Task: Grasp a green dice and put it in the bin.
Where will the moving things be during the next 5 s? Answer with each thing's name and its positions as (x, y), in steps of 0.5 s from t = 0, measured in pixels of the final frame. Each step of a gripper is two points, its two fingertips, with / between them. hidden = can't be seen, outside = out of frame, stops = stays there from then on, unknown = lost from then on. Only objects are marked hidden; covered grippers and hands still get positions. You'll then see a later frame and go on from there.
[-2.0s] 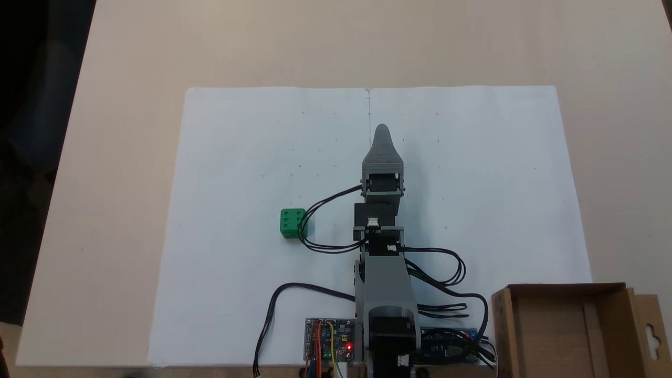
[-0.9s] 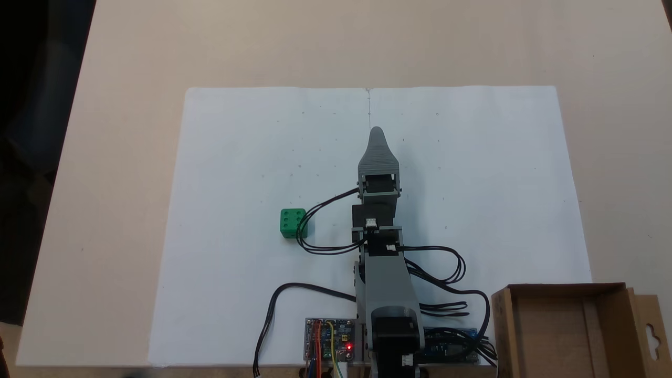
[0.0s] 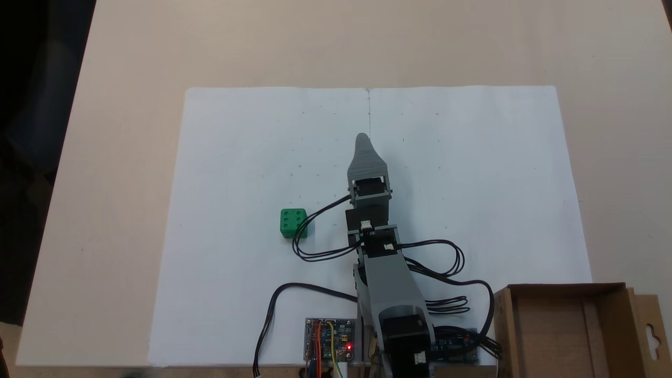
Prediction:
gray robot gripper: (362, 134)/(362, 139) (354, 131)/(355, 136) (351, 145)/(352, 158) (349, 166)/(350, 197) (336, 183)/(336, 214) (325, 190)/(325, 223) (314, 197)/(314, 231) (309, 201)/(311, 234) (308, 208)/(311, 243) (307, 205)/(309, 240) (302, 205)/(306, 242)

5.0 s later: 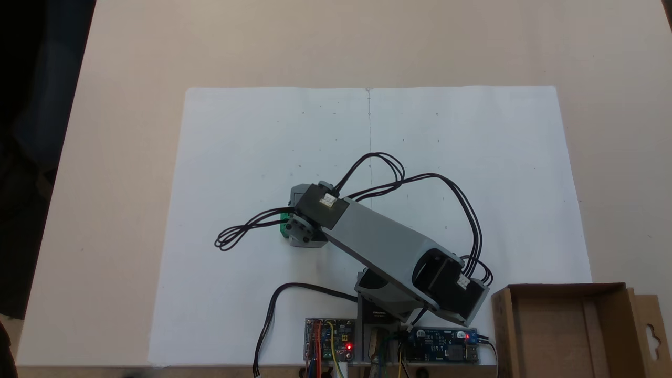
gray robot gripper: (302, 205)/(306, 242) (299, 206)/(302, 242) (296, 208)/(299, 243) (292, 207)/(296, 243) (291, 207)/(295, 243) (291, 207)/(295, 243) (291, 209)/(295, 239) (292, 210)/(295, 236) (292, 209)/(295, 235) (315, 185)/(319, 211) (354, 148)/(358, 173)

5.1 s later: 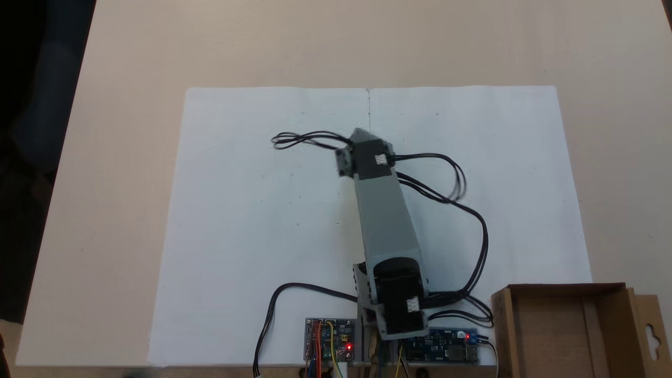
green dice: hidden hidden hidden hidden hidden (596, 354) (574, 372) (561, 364) stops
gray robot gripper: (362, 141)/(365, 166) (458, 142)/(448, 163) (541, 194)/(521, 206) (621, 258)/(593, 260) (618, 289)/(586, 289) (615, 320)/(579, 317) (601, 257)/(568, 262) (553, 101)/(532, 125) (413, 63)/(411, 81) (377, 97)/(377, 106) (380, 129)/(380, 134)

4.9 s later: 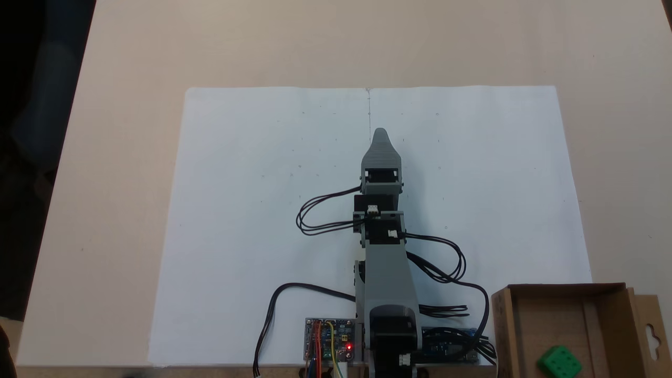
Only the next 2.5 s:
gray robot gripper: (380, 129)/(380, 134) (382, 126)/(382, 131) (384, 116)/(384, 120) stops

